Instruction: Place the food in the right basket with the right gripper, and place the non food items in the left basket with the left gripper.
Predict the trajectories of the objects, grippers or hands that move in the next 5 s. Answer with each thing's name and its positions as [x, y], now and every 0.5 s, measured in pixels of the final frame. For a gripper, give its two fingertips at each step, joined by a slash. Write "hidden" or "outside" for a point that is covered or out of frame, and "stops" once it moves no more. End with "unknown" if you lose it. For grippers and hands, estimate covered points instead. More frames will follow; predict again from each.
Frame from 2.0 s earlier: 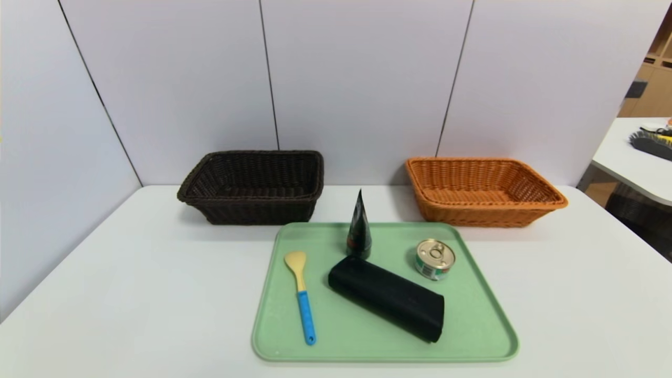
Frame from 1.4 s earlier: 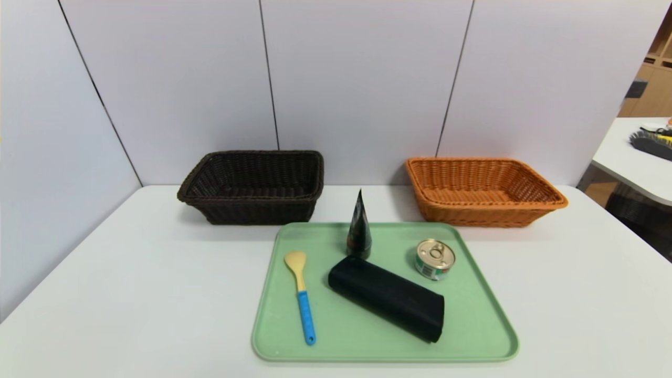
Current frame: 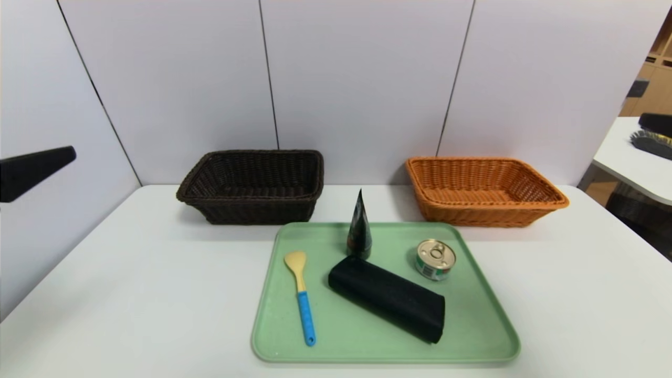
robot's left gripper: outside/[73, 152] [57, 217]/[126, 222] [104, 249]/[165, 263] [109, 247]/[169, 261] [116, 248]/[176, 263] [161, 244]/[220, 263] [237, 219]/[299, 236] [290, 227]/[352, 244] [317, 227]/[377, 240] [333, 227]/[391, 237] [342, 228]/[397, 237]
robot's right gripper: [637, 129]/outside [553, 238]/[604, 224] [503, 267]/[548, 247] [476, 258]/[519, 231] [451, 247]/[493, 216] [457, 241]/[502, 216] [489, 211]/[540, 199] [518, 198]/[572, 193] [529, 199]/[585, 196] [547, 194]/[606, 194] [556, 194]/[615, 194]

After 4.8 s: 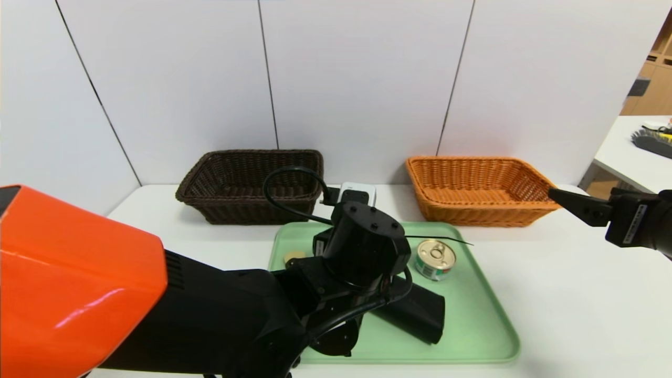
robot's left gripper: [338, 228]/[394, 238] [345, 229]/[399, 239] [339, 223]/[391, 232] [343, 222]/[394, 230] [336, 217]/[385, 224] [337, 215]/[385, 222] [338, 213]/[385, 220] [347, 215]/[375, 219] [356, 215]/[365, 216] [366, 201]/[375, 202] [341, 146]/[351, 147]
robot's right gripper: [553, 195]/[612, 195] [559, 192]/[619, 192] [566, 192]/[626, 192] [578, 195]/[639, 194] [581, 201]/[642, 199] [579, 213]/[638, 209] [581, 217]/[641, 213] [585, 221]/[644, 217] [587, 229]/[646, 223] [589, 239]/[649, 233] [599, 255]/[659, 248]

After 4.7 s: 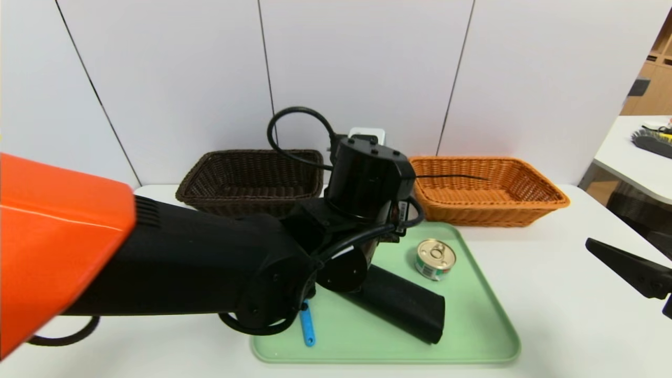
black squeeze tube: hidden hidden hidden [238, 145] [243, 166] [242, 171] [240, 175] [240, 175] [240, 175] [240, 175] hidden
robot's left gripper: [371, 188]/[381, 189] [306, 125]/[316, 125] [240, 115]/[248, 115] [239, 146]/[246, 146] [241, 161]/[248, 161] [241, 166]/[248, 165] [226, 167]/[249, 166] [215, 146]/[251, 145] [203, 117]/[254, 121] [214, 216]/[278, 214] [245, 250]/[307, 244]
robot's right gripper: [590, 247]/[650, 241] [601, 254]/[661, 247] [604, 253]/[664, 247] [604, 253]/[664, 246] [601, 254]/[661, 247] [600, 252]/[660, 246] [597, 252]/[657, 246] [599, 252]/[658, 246] [605, 237]/[665, 232] [616, 250]/outside [603, 253]/[667, 248]

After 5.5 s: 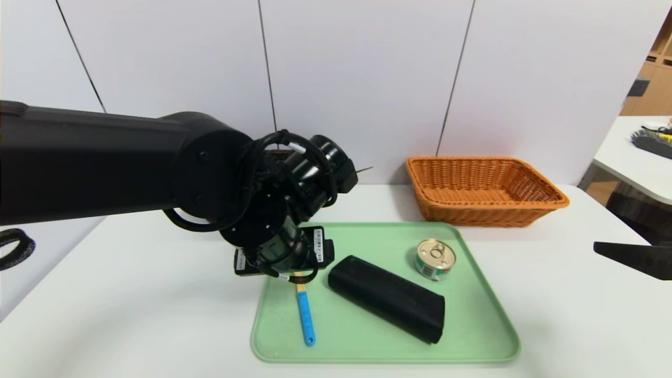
robot's left gripper: [261, 262]/[322, 256] [266, 278]/[326, 272] [266, 284]/[325, 278] [270, 287]/[328, 282] [273, 288]/[330, 282] [273, 290]/[329, 283] [268, 294]/[325, 287] stops

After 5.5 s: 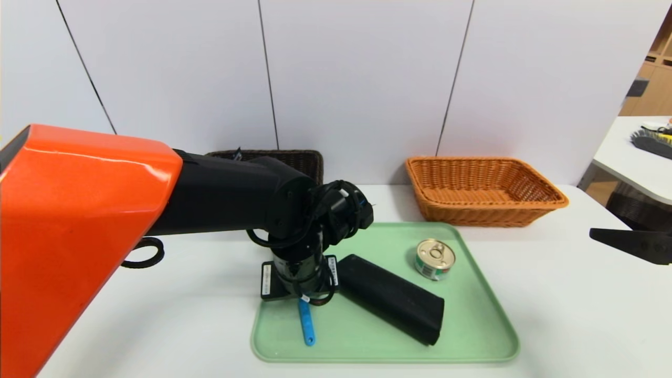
wooden spatula with blue handle: [301, 293] [301, 294] [307, 295] [305, 247] [295, 165] [282, 118] [278, 123] [273, 123] [274, 138] [273, 156] [274, 172]
robot's left gripper: [286, 296]/[313, 293] [297, 294]/[301, 294] [303, 289]/[307, 289] [318, 272]/[323, 272] [314, 151]/[319, 151] [281, 120]/[285, 119] [278, 129]/[281, 128] [272, 128]/[275, 128] [272, 147]/[276, 146] [266, 156]/[269, 156] [251, 161]/[274, 159]
robot's right gripper: [594, 236]/[656, 239] [597, 236]/[658, 240] [599, 236]/[660, 241] [600, 239]/[662, 244] [604, 237]/[666, 241] [608, 240]/[671, 244] [612, 239]/outside [618, 244]/outside [626, 246]/outside stops

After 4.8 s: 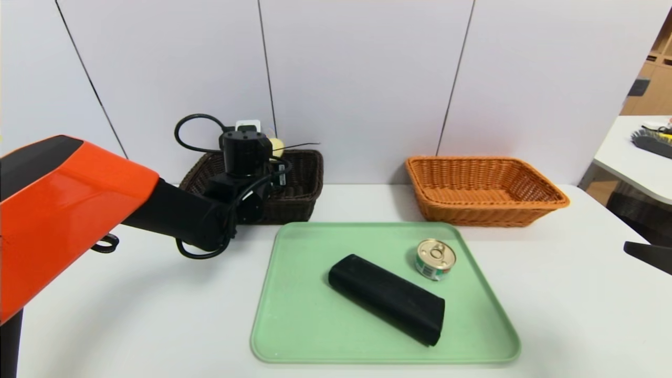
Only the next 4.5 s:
wooden spatula with blue handle: [272, 167] [278, 181] [283, 194] [286, 200] stops
robot's left gripper: [257, 161]/[270, 160] [243, 150]/[276, 149] [212, 91]/[262, 95] [193, 99]/[254, 108] [149, 155]/[221, 159] [89, 221]/[168, 223] [16, 237]/[106, 230] [5, 239]/[96, 231] [2, 239]/[94, 230] [5, 244]/[96, 237]
robot's right gripper: [628, 250]/outside [630, 247]/outside [658, 196]/outside [653, 183]/outside [575, 246]/[623, 229] [530, 292]/[570, 267] [504, 303]/[537, 271] [468, 285]/[499, 253] [452, 288]/[482, 251] [439, 275]/[471, 244]

